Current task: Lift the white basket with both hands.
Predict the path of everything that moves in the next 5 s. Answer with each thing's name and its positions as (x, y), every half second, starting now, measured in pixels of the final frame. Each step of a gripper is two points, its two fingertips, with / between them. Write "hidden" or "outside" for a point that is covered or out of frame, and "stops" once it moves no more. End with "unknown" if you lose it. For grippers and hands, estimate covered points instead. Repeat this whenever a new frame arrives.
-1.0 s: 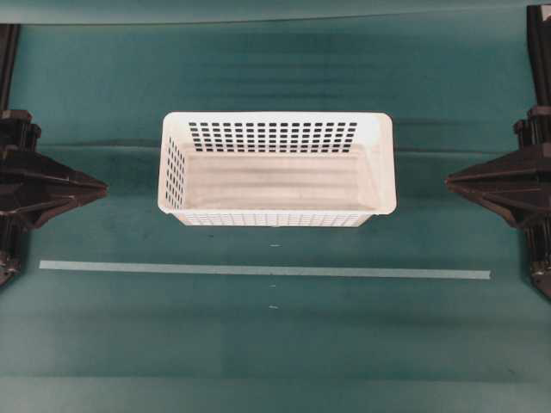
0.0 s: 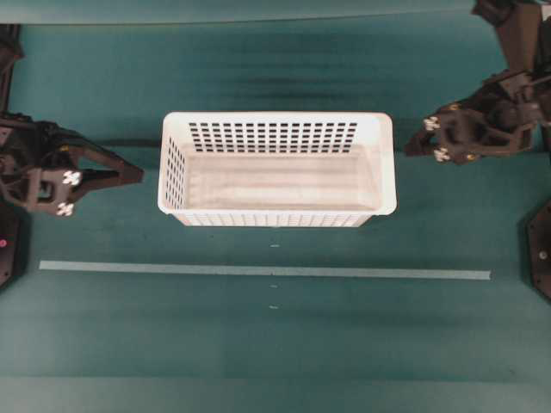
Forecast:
robot's left gripper: (146, 172)/(146, 172) (148, 161)/(149, 161) (159, 162)/(159, 162) (150, 157)/(181, 160) (142, 151)/(193, 151) (158, 167)/(209, 168) (160, 171)/(212, 173) (166, 174)/(204, 175) (187, 173)/(194, 173) (187, 170)/(194, 170) (186, 167)/(193, 167)
robot's right gripper: (403, 147)/(403, 147) (422, 143)/(422, 143) (405, 151)/(408, 151) (363, 145)/(420, 143) (358, 150)/(415, 151) (347, 164)/(401, 167) (346, 170)/(399, 173) (352, 171)/(390, 174) (360, 171)/(370, 172) stops

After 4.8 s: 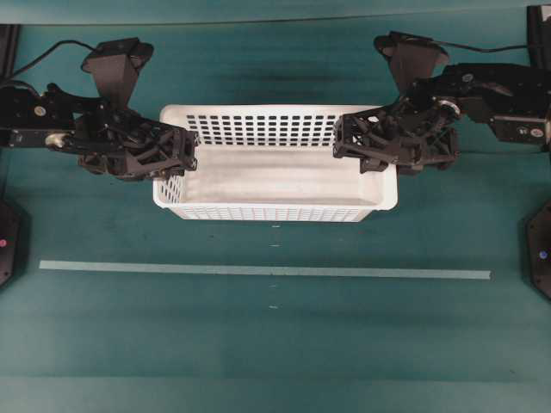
white perforated plastic basket: (275, 162) (276, 167) (277, 191) (275, 220) (274, 241) (274, 249) (274, 253) stops
robot's left gripper: (186, 167)/(193, 167) (186, 176)/(193, 176) (185, 201)/(192, 201) (182, 229)/(189, 230) (180, 249)/(187, 251) (179, 255)/(186, 257) (180, 257)/(187, 259) (179, 261)/(187, 263) (178, 259)/(205, 268) (176, 256)/(216, 270) (163, 249)/(205, 263)
robot's right gripper: (361, 167)/(372, 168) (361, 172)/(372, 173) (362, 196)/(373, 197) (360, 227)/(371, 227) (360, 250)/(371, 250) (359, 259)/(370, 258) (359, 261)/(370, 261) (359, 264)/(370, 264) (356, 264)/(373, 263) (335, 261)/(391, 255) (346, 252)/(403, 246)

